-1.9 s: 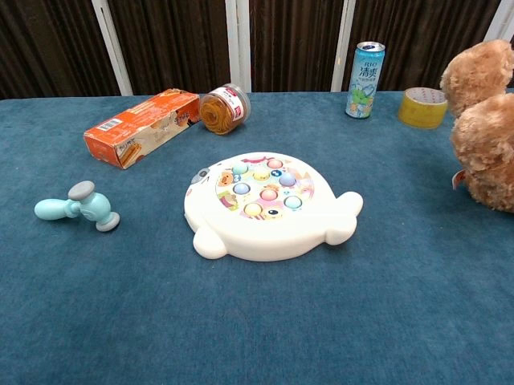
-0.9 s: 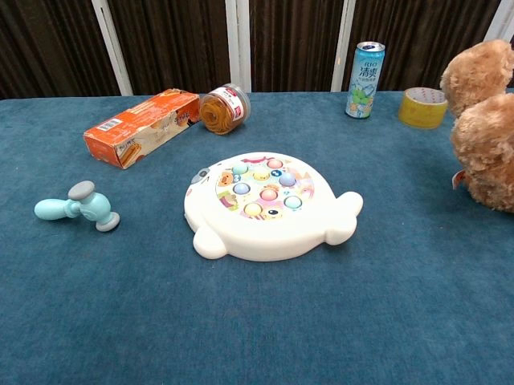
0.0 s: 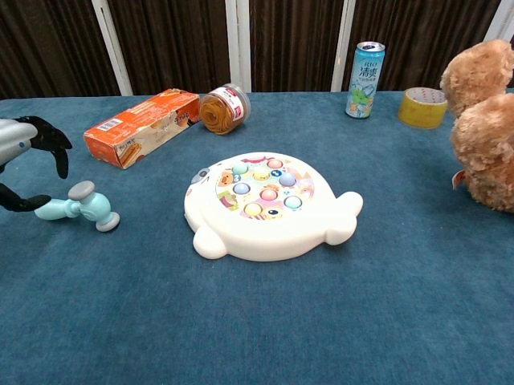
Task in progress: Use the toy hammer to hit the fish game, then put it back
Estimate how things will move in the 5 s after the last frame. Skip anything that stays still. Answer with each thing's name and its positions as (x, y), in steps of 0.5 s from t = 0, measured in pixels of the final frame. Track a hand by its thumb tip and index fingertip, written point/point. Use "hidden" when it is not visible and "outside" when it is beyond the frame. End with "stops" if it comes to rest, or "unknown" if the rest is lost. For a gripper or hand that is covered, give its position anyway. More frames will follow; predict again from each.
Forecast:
light blue toy hammer: (80, 207) (80, 207) (80, 207) (80, 208) (81, 204) (82, 189) (103, 154) (160, 127) (203, 128) (224, 129) (222, 140)
left robot hand: (50, 198)/(63, 177) (68, 209)/(77, 187) (72, 216)/(83, 191) (76, 216)/(84, 194) (79, 211)/(82, 193) (81, 196)/(78, 181) (102, 161)/(98, 146) (158, 135)/(154, 119) (202, 134)/(199, 119) (223, 136)/(221, 121) (222, 144)/(220, 130)

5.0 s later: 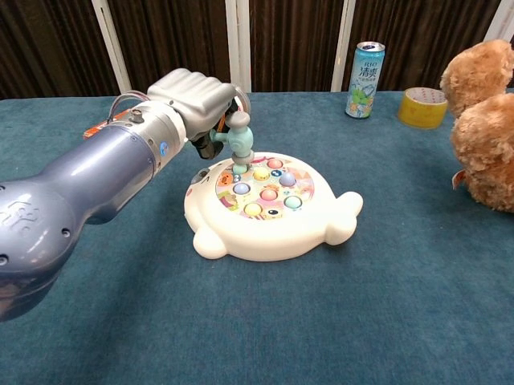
light blue toy hammer: (222, 140) (222, 144) (232, 126) (239, 140) (237, 144) (217, 138) (153, 141) (94, 174) (96, 200) (97, 206) (95, 206)
left robot hand: (222, 144)/(220, 130) (222, 149)/(221, 135) (231, 133)/(230, 118) (238, 147)/(236, 132) (236, 150)/(234, 136) (217, 145)/(214, 130) (153, 148)/(148, 132) (94, 181)/(88, 166) (96, 207)/(91, 192) (97, 216)/(92, 199) (92, 229)/(98, 188)

